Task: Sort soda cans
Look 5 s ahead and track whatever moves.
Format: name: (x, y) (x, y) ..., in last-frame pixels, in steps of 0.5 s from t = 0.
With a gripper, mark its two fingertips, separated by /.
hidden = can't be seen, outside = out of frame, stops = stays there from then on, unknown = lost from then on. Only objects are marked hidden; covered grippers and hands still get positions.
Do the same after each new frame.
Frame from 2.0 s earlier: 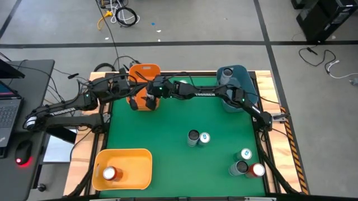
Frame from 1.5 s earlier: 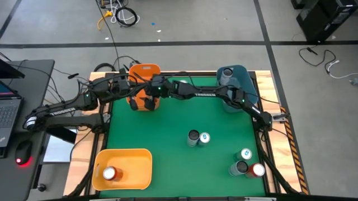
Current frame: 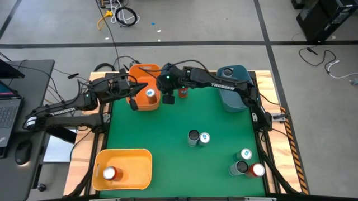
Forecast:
robot's left gripper: (148, 84)/(148, 84) (148, 84)/(148, 84) (148, 85)/(148, 85) (153, 87)/(153, 87) (158, 88)/(158, 88) (158, 88)/(158, 88) (158, 90)/(158, 90) (158, 90)/(159, 90) (159, 89)/(159, 89) (160, 96)/(160, 96) (162, 105)/(162, 105)
robot's right gripper: (160, 88)/(160, 83) (170, 87)/(170, 87) (178, 87)/(178, 87) (190, 92)/(190, 92) (189, 92)/(189, 90) (188, 89)/(188, 88) (189, 88)/(189, 86) (190, 85)/(190, 83) (190, 85)/(190, 83) (186, 91)/(188, 89) (182, 100)/(183, 97)

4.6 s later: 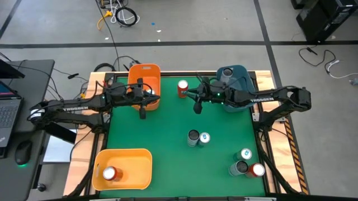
silver can with black top: (193, 138) (193, 138) (193, 138) (193, 138) (193, 138) (193, 138) (193, 137) (193, 135) (192, 134) (211, 112) (229, 90)
robot's left gripper: (160, 97)/(160, 97) (162, 106)/(162, 106) (159, 110)/(159, 110) stops
robot's right gripper: (186, 94)/(187, 91) (182, 102)/(182, 98) (185, 106)/(185, 101) (186, 112)/(187, 106) (189, 131)/(189, 122) (193, 141)/(193, 128) (193, 143)/(193, 129) (190, 144)/(191, 133) (188, 137)/(189, 127) (206, 104)/(210, 95) (224, 91)/(230, 84)

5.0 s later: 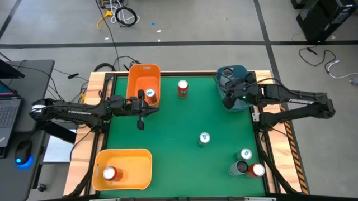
silver can with black top: (229, 90) (228, 89) (227, 88) (227, 86) (228, 84) stops
robot's right gripper: (224, 91)/(230, 84) (226, 92)/(233, 87) (229, 90)/(236, 86) (225, 86)/(232, 83) (224, 83)/(231, 81) (221, 83)/(233, 79) (220, 78)/(231, 72) (208, 82)/(216, 73) (205, 120)/(205, 109) (206, 133)/(204, 121) (217, 151)/(215, 138)

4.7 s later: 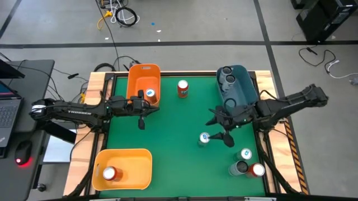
slim teal and pink can: (204, 140) (204, 140) (204, 140) (204, 140) (204, 140) (202, 140) (202, 136) (202, 135) (201, 135) (196, 125) (172, 87)
robot's left gripper: (160, 109)/(160, 109) (160, 109)/(160, 109) (160, 109)/(160, 109) (160, 108)/(160, 108) (160, 108)/(160, 108) (160, 108)/(160, 108) (160, 108)/(160, 108) (160, 108)/(160, 108) (160, 108)/(160, 108) (160, 106)/(160, 107) (152, 95)/(152, 95)
robot's right gripper: (208, 139)/(206, 127) (221, 157)/(220, 144) (219, 159)/(223, 145) (205, 140)/(207, 127) (203, 143)/(204, 130) (202, 144)/(202, 133) (202, 136)/(202, 124) (201, 138)/(202, 123) (201, 141)/(202, 127) (195, 129)/(196, 120) (173, 90)/(175, 81)

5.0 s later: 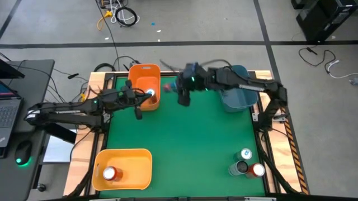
slim teal and pink can: (172, 87) (161, 80) (157, 84) (156, 85) (156, 86) (157, 91) (157, 92) (160, 93) stops
deep orange plastic bin: (144, 87) (144, 87) (144, 87) (144, 87) (144, 87) (145, 87) (148, 87) (152, 88) (156, 88) stops
robot's left gripper: (152, 95)/(152, 95) (146, 91)/(146, 91) (146, 92)/(146, 92) (146, 93)/(146, 93) (147, 93)/(147, 93) (148, 94)/(148, 94) (136, 87)/(136, 87) (134, 88)/(134, 88) (140, 89)/(140, 89) stops
robot's right gripper: (173, 90)/(175, 81) (161, 80)/(163, 72) (158, 85)/(160, 78) (157, 85)/(158, 78) (158, 87)/(160, 80) (158, 93)/(160, 86) (159, 95)/(160, 88) (158, 94)/(159, 87) (163, 96)/(164, 89) stops

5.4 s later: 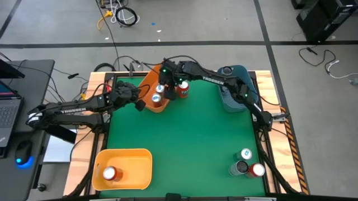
red soda can: (183, 89) (183, 89) (183, 89) (183, 89) (184, 101) (177, 128) (172, 135) (171, 135) (171, 134) (173, 132) (173, 131)
robot's left gripper: (141, 90)/(141, 90) (147, 92)/(147, 92) (147, 96)/(147, 96) (147, 96)/(147, 96) (147, 96)/(147, 96) (148, 96)/(148, 96) (151, 99)/(151, 99) stops
robot's right gripper: (164, 90)/(166, 83) (183, 86)/(184, 79) (182, 90)/(183, 79) (182, 92)/(184, 83) (184, 104)/(184, 95) (179, 133)/(176, 124) (174, 140)/(172, 130) (174, 141)/(172, 130) (175, 140)/(173, 129) (173, 141)/(170, 128) (171, 140)/(167, 127)

